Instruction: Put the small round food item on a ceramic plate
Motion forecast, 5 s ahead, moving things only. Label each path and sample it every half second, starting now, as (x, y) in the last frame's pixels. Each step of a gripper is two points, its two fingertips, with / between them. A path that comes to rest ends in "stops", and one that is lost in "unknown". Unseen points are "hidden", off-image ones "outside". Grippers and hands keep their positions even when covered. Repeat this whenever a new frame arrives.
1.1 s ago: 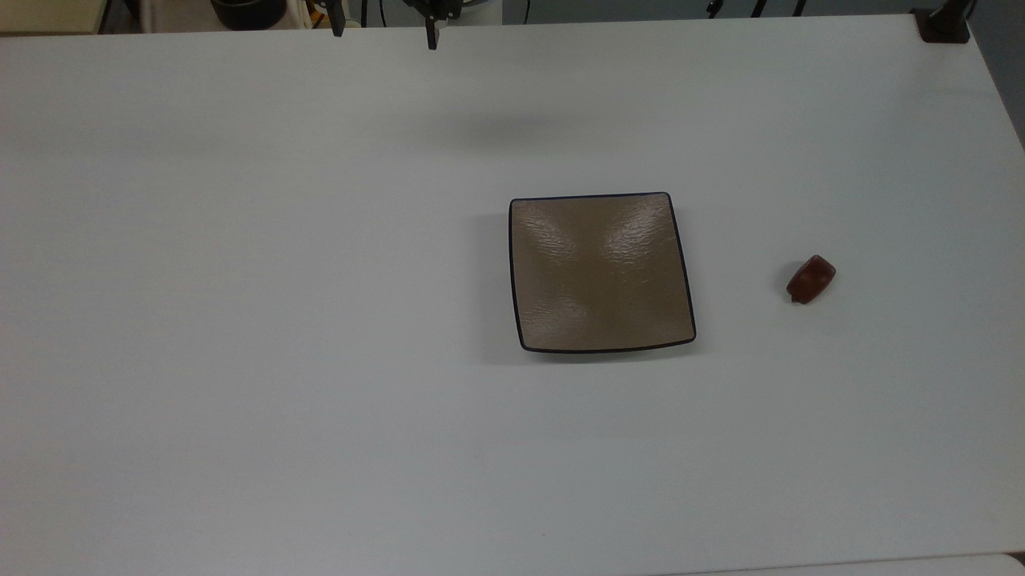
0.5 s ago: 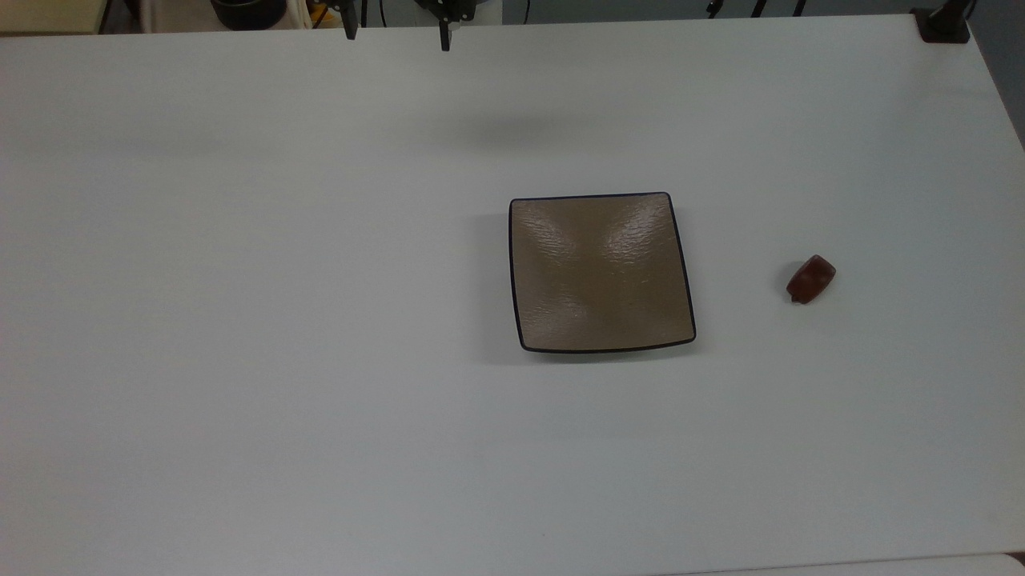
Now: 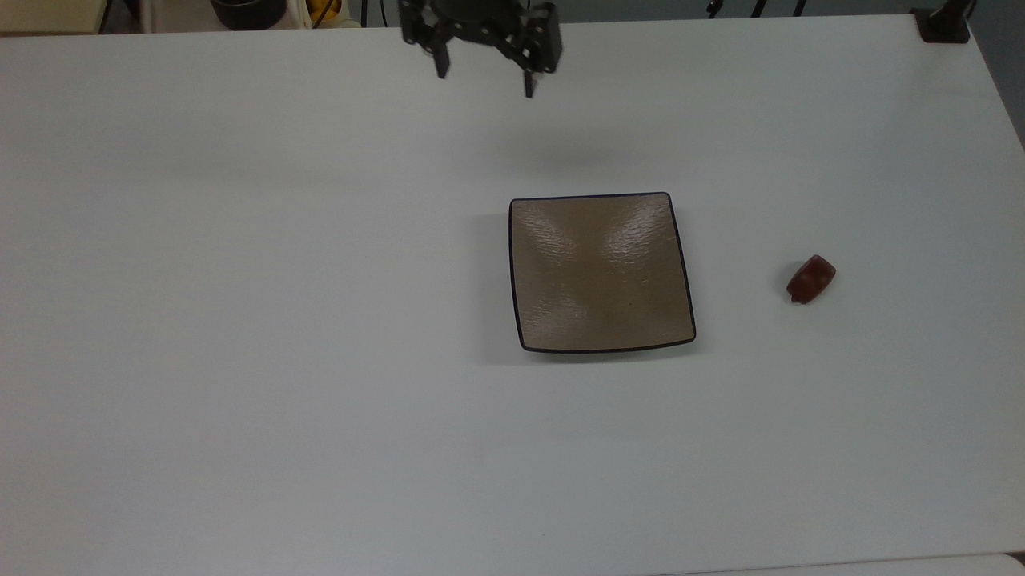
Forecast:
small reddish-brown food item: (810, 280) (810, 280) (810, 280) (810, 280) (810, 280) (803, 280) (799, 286) (776, 247) (681, 244) (568, 267) (586, 278)
gripper: (452, 74)/(530, 93) (626, 128)/(699, 156) (733, 185)/(805, 212) (776, 222)/(846, 249) (767, 260)/(831, 289) (787, 280)/(815, 292) (788, 289)/(810, 298) (756, 249)/(781, 256) (664, 241)/(689, 247) (541, 260)/(576, 269) (522, 257)/(591, 275)

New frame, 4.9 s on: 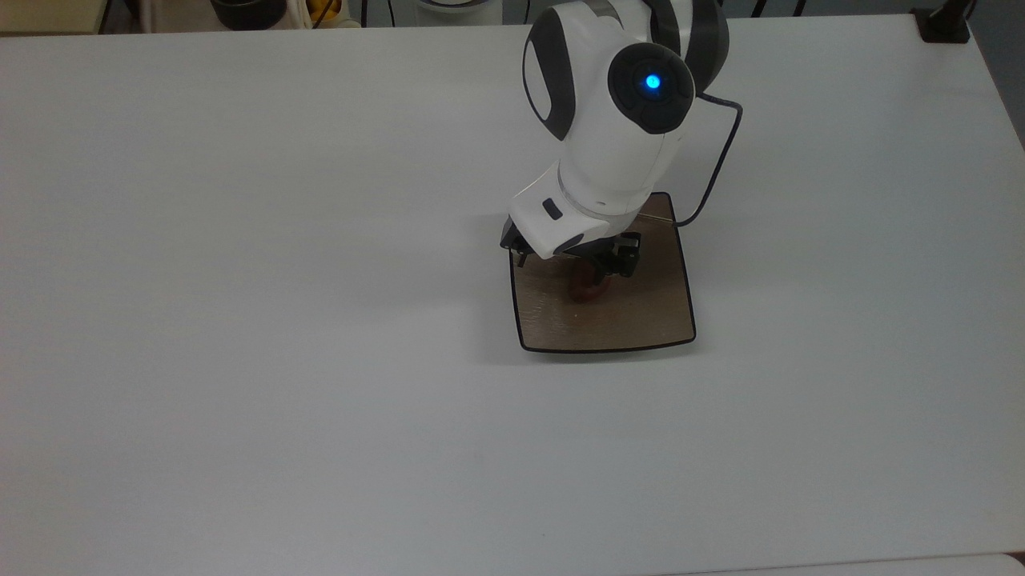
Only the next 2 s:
gripper: (522, 257)/(591, 274) (489, 227)/(560, 245) (409, 120)/(487, 135) (356, 58)/(435, 71) (348, 56)/(428, 66)

